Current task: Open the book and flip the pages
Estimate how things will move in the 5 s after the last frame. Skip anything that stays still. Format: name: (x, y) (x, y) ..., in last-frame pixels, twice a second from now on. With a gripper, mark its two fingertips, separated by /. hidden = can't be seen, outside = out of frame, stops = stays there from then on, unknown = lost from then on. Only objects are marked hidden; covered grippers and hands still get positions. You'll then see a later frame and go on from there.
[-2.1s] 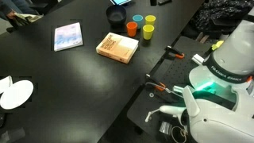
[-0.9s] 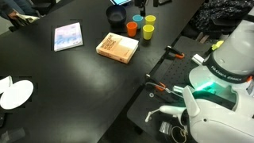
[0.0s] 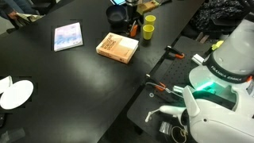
orange and white hardcover book: (117, 48) (117, 48) (117, 48) (117, 48) (117, 47) (117, 46) (116, 44) (115, 44) (115, 46) (113, 54) (111, 58)
gripper: (139, 32)/(130, 37) (139, 37)/(131, 42) (135, 37)/(128, 41) (131, 39)/(123, 41) (131, 39)/(122, 42) (129, 36)/(121, 39) (121, 33)/(113, 37) (113, 32)/(104, 39) (108, 36)/(99, 44) (109, 42)/(100, 47) (127, 40)/(120, 46)

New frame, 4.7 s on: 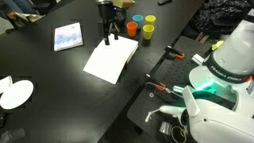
gripper: (116, 40)/(108, 45) (131, 42)/(124, 48) (138, 41)/(130, 47) (139, 38)/(131, 43) (137, 40)/(129, 43) (134, 42)/(126, 45) (133, 42)/(125, 45) (133, 41)/(125, 44) (132, 43)/(127, 44) (128, 40)/(126, 41) (122, 39)/(121, 40)

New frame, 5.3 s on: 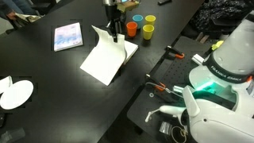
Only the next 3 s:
orange and white hardcover book: (108, 56) (107, 58) (107, 59) (106, 61) stops
gripper: (118, 40)/(116, 42) (111, 47)/(110, 49) (109, 52)/(108, 59) (111, 58)/(106, 69) (109, 59)/(104, 68) (113, 53)/(107, 60) (116, 44)/(109, 52)

